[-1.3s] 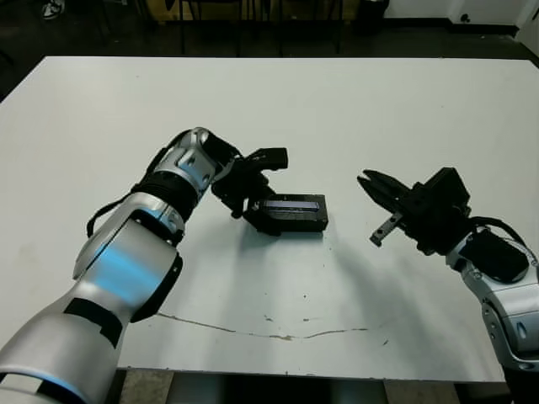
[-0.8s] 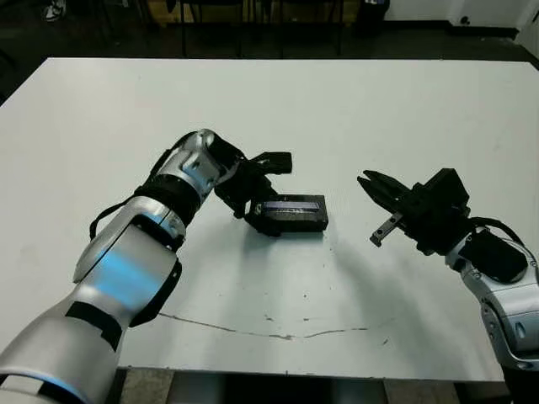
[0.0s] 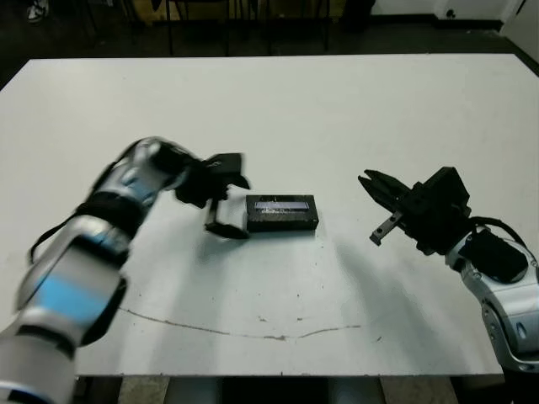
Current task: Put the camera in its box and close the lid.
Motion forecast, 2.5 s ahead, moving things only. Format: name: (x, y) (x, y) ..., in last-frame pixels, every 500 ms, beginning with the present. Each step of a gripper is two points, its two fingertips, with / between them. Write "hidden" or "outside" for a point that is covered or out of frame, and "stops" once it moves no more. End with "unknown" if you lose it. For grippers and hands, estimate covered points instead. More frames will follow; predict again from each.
left gripper: (250, 189)/(250, 237) (190, 185)/(199, 237) (209, 145)/(240, 175) (274, 174)/(288, 182) (286, 197)/(290, 200) (283, 197)/(287, 200)

